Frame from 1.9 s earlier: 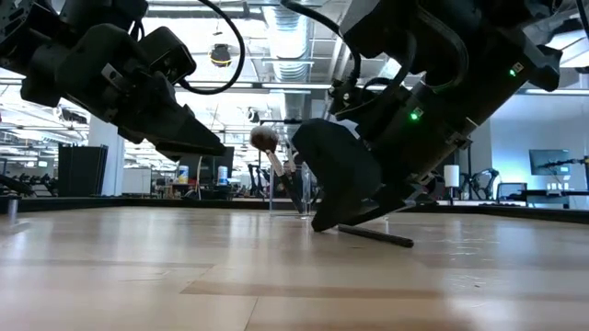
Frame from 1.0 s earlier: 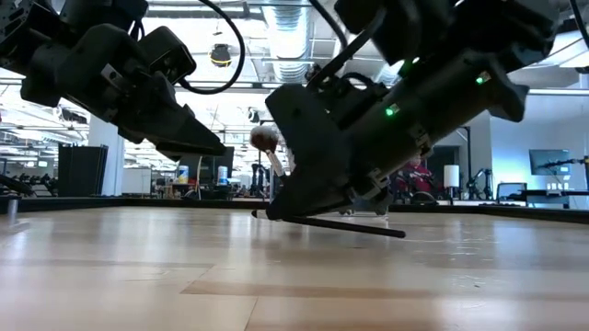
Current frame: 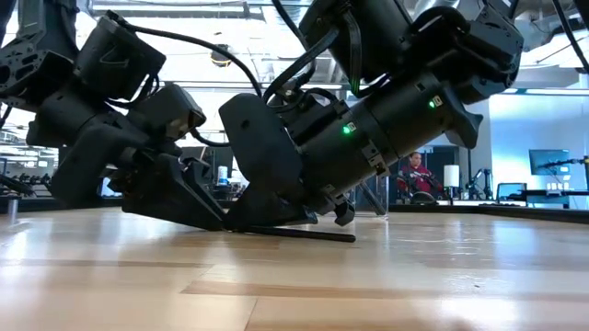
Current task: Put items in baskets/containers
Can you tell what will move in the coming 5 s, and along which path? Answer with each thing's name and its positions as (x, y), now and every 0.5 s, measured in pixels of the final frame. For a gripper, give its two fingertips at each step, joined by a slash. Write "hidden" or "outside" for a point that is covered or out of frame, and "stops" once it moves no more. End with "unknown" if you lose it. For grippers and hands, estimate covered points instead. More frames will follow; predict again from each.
thin black makeup brush: (282, 232) (286, 231) (288, 208) (287, 117) (294, 140) (300, 163) (304, 177) stops
robot's left gripper: (226, 226)/(219, 229) (211, 231)/(210, 231) (211, 219)/(210, 219) (239, 91)/(238, 91) (250, 100)/(250, 100) (253, 135)/(252, 136) (258, 129)/(252, 134) (254, 53)/(252, 63) (168, 19)/(161, 11) (144, 14)/(134, 4) (131, 11)/(122, 1)
robot's right gripper: (228, 230)/(230, 230) (223, 223)/(226, 224) (234, 167)/(248, 171) outside/(327, 2) (334, 23)/(335, 35) (328, 29)/(330, 40) (328, 29)/(330, 40) (336, 7)/(337, 21) outside (462, 21)/(452, 34) (457, 55)/(449, 64)

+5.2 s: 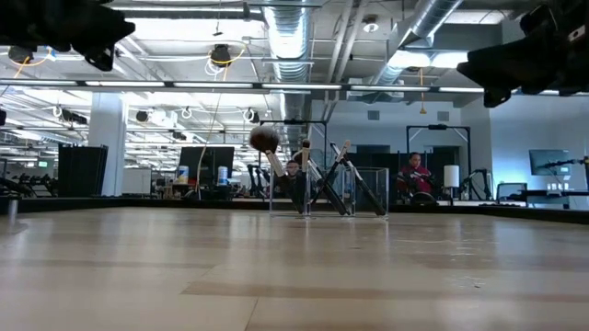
robot's left gripper: (131, 28)/(122, 19) (143, 48)/(135, 40) (147, 72)/(139, 66) (150, 97)/(142, 93) (150, 105)/(142, 101) (155, 81)/(148, 75) (156, 65)/(148, 57) (156, 65)/(148, 57) (155, 57)/(147, 49) (138, 13)/(129, 2) (140, 15)/(131, 4)
robot's right gripper: (466, 57)/(456, 66) (463, 72)/(456, 79) stops

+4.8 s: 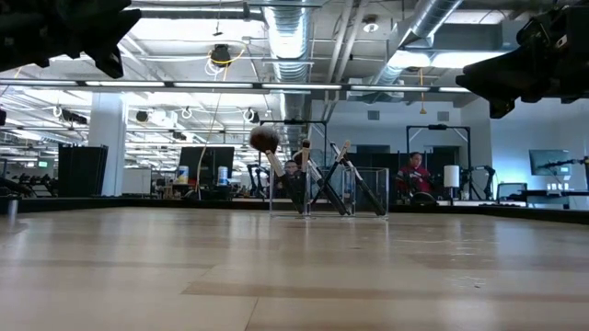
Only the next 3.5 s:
robot's left gripper: (138, 13)/(129, 2) (145, 25)/(136, 15) (152, 43)/(144, 34) (156, 55)/(148, 47) stops

